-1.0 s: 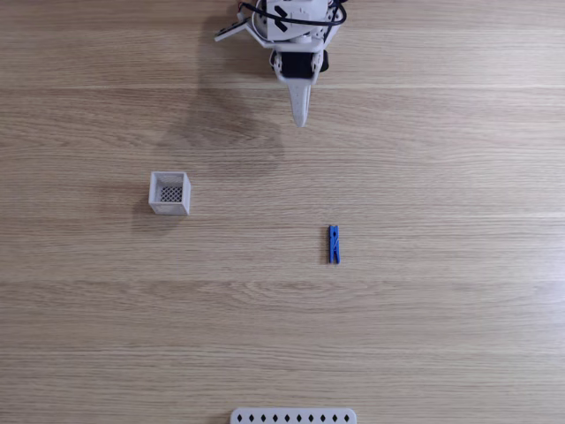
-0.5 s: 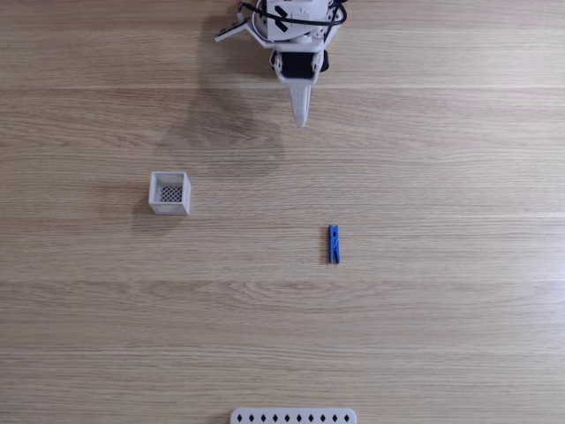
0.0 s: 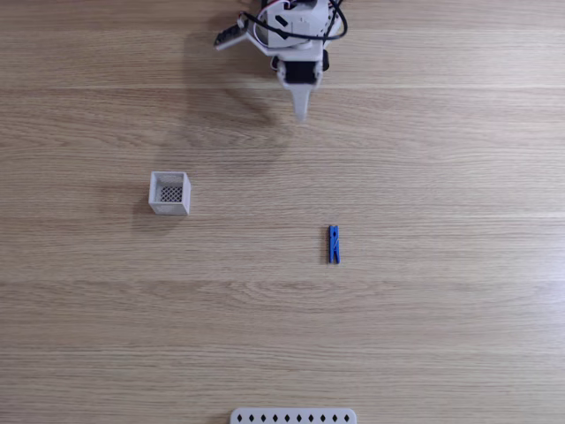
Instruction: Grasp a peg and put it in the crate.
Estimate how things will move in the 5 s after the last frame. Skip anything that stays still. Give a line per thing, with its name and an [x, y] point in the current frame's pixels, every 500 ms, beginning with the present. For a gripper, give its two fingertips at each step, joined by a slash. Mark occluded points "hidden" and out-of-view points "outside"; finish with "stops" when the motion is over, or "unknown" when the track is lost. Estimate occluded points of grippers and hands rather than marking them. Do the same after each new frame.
blue clothes peg: [334, 244] [334, 244] hidden hidden hidden hidden [308, 248] [203, 197] [174, 187] [170, 192] [168, 194]
gripper: [303, 117]/[303, 117] [305, 142]/[305, 142] [312, 198]/[313, 198] [318, 229]/[343, 229] [331, 236]/[355, 235] [330, 231]/[351, 230] [324, 236]/[328, 236] [214, 198]/[218, 200] [174, 172]/[178, 174] [170, 178]/[173, 180] [170, 178]/[174, 180]

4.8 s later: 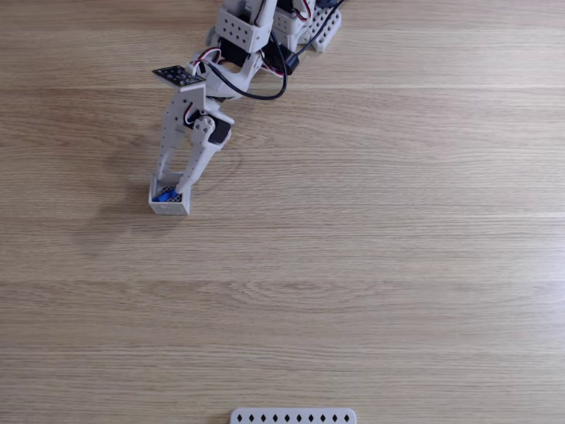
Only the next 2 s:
gripper: [169, 179]/[183, 188] [173, 178]/[173, 178] [268, 168]/[268, 168] [307, 125]/[307, 125] [306, 128]/[306, 128]

